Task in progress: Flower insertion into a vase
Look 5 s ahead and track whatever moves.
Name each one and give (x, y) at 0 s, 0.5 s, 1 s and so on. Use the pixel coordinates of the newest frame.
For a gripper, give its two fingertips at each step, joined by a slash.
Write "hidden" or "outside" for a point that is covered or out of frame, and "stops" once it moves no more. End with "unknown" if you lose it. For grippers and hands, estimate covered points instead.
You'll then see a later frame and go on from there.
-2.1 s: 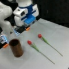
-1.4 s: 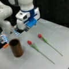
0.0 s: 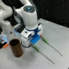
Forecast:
red tulip with forked leaves: (41, 52) (41, 52) (41, 52) (41, 52) (41, 52) (40, 52) (40, 52) (39, 49) (37, 43) (36, 39) (35, 35)
gripper: (31, 45)/(37, 39) (32, 49)/(38, 43) (35, 53)/(41, 47) (37, 56)/(43, 50) (38, 56)/(43, 51) (40, 54)/(42, 52) (41, 53)/(41, 53) (40, 50)/(40, 50) (38, 45)/(38, 44) (38, 39)/(38, 39) (36, 35)/(37, 35)

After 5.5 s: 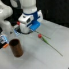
red tulip with forked leaves: (33, 30) (26, 28) (19, 27) (12, 27) (6, 28) (0, 30) (0, 31) (0, 31) (1, 31) (1, 31) (2, 31)
gripper: (34, 31)/(34, 31) (31, 30)/(31, 30) (23, 29)/(24, 29) (14, 28)/(14, 28) (5, 31)/(6, 30) (2, 32)/(2, 31) (0, 32)/(0, 31) outside/(0, 31) (1, 32)/(1, 32) (1, 32)/(1, 32) outside/(0, 31)

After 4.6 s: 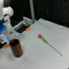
red tulip with forked leaves: (1, 31) (2, 31) (4, 33) (4, 34) (5, 34) (7, 36) (9, 36) (10, 35) stops
gripper: outside/(0, 31) (1, 31)/(1, 31) (2, 33)/(2, 33) (2, 33)/(2, 33) (3, 34)/(4, 33) (7, 38)/(8, 38) (10, 40)/(11, 39) (12, 41)/(14, 39) (12, 42)/(18, 36) (18, 39)/(25, 33) (28, 36)/(34, 30)

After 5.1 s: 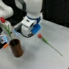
gripper: (29, 35)/(36, 29) (36, 32)/(42, 27) (40, 34)/(45, 29) (42, 37)/(48, 32) (43, 40)/(48, 35) (44, 44)/(49, 39) (44, 45)/(49, 40) (46, 46)/(51, 41) (46, 48)/(51, 42) (47, 47)/(52, 42) (47, 47)/(52, 42)

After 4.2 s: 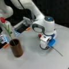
red tulip with folded leaves: (50, 45) (50, 45) (50, 45) (51, 45) (50, 44) (48, 40) (44, 34) (40, 30) (33, 29) (23, 28) (13, 28)
gripper: (46, 48)/(51, 43) (47, 47)/(52, 42) (48, 46)/(52, 43) (49, 45)/(50, 44) (49, 44)/(49, 44) (47, 40)/(47, 40) (43, 34)/(43, 33) (39, 31)/(39, 30) (33, 29)/(33, 29) (22, 29)/(22, 28) (13, 29)/(13, 29)

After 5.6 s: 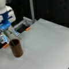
red tulip with forked leaves: (8, 37) (6, 38) (6, 38) (7, 38) stops
red tulip with folded leaves: (5, 28) (1, 30) (1, 30) (2, 31) (2, 32) (3, 32) (4, 31) (6, 32) (6, 32) stops
gripper: (6, 30)/(7, 30) (1, 31)/(2, 31) (0, 31)/(1, 31) (0, 30)/(1, 30) (1, 32)/(1, 32) (0, 30)/(1, 30) (2, 29)/(3, 29) (3, 29)/(3, 29) (3, 29)/(4, 29) (3, 29)/(4, 29) (4, 31)/(5, 31)

